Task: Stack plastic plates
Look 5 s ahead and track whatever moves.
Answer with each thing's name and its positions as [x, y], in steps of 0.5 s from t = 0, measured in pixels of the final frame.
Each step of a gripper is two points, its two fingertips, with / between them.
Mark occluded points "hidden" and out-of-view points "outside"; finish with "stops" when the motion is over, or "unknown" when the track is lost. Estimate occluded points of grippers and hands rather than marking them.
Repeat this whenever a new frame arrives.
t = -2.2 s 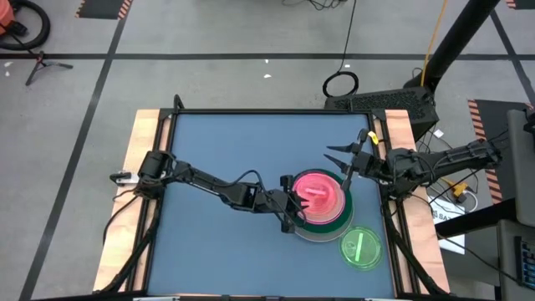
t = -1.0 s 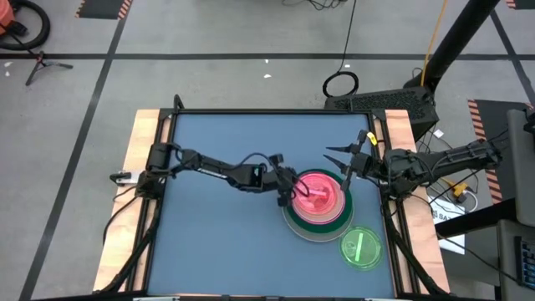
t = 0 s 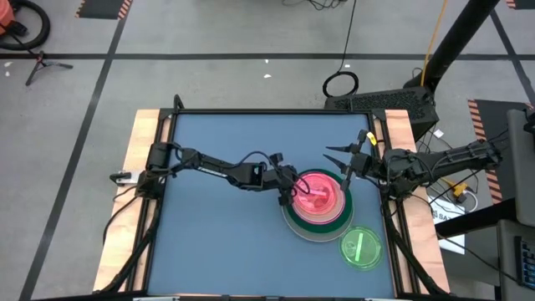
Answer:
robot's left gripper: [294, 174]/[296, 179] [294, 177]/[295, 182] [294, 180]/[295, 184] [294, 175]/[296, 179] [295, 183]/[296, 187] [294, 173]/[296, 177] [300, 173]/[300, 174] [298, 179]/[298, 179] [291, 175]/[291, 175] [258, 168]/[258, 168] [248, 174]/[248, 174]
robot's right gripper: [325, 154]/[327, 148] [325, 154]/[327, 148] [325, 154]/[327, 148] [325, 154]/[327, 148] [325, 154]/[327, 148] [325, 154]/[327, 148] [324, 154]/[327, 148] [326, 151]/[328, 145] [325, 152]/[328, 146] [317, 174]/[318, 168] [305, 202]/[305, 197]

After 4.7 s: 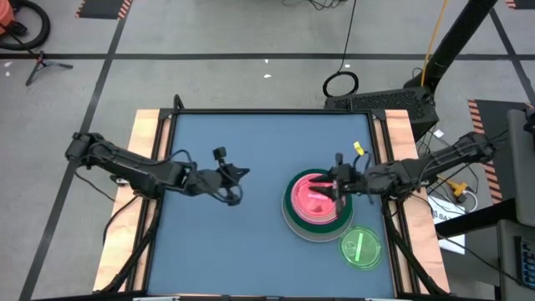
translucent green plate: [361, 247] [361, 247] [361, 247] [361, 247] [361, 249] [359, 253] [350, 242] [331, 214] [320, 200] stops
robot's left gripper: [251, 170]/[251, 170] [244, 174]/[244, 174] stops
robot's right gripper: [310, 185]/[311, 179] [310, 219]/[312, 214] [335, 256]/[339, 251] [343, 265]/[348, 259] [345, 262]/[345, 261] [351, 271]/[351, 271] [353, 264]/[353, 264] [333, 238]/[333, 238] [328, 216]/[328, 216] [323, 213]/[324, 205] [312, 197]/[314, 191]

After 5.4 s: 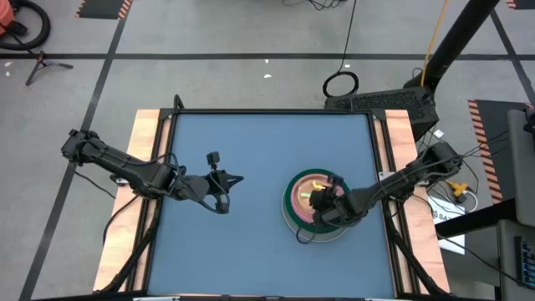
robot's left gripper: [244, 178]/[244, 178] [243, 182]/[243, 182] [234, 180]/[234, 180] [210, 162]/[210, 162] [203, 161]/[203, 161] [207, 164]/[207, 164] stops
robot's right gripper: [315, 199]/[317, 194] [309, 200]/[310, 195] [310, 181]/[310, 179] [328, 171]/[328, 170] [334, 173]/[334, 172] [333, 179]/[333, 178] stops

